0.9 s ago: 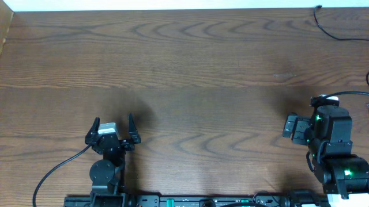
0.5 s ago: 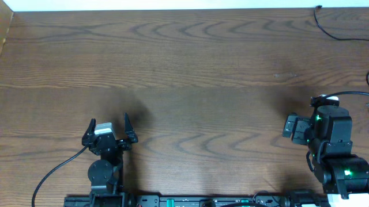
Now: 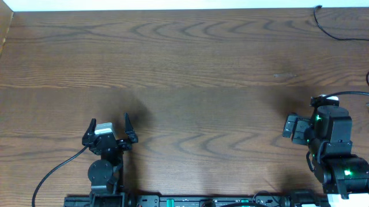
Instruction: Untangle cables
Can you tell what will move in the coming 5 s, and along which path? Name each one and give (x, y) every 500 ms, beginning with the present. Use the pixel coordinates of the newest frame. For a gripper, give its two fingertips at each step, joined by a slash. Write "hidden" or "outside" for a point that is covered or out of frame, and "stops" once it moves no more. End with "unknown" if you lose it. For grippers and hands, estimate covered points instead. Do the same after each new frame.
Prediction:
robot's right gripper: (290, 116)/(325, 121) (290, 116)/(325, 121) (290, 116)/(325, 121) (292, 104)/(327, 109) (283, 111)/(315, 115) (286, 110)/(319, 114) (283, 113)/(316, 117) stops

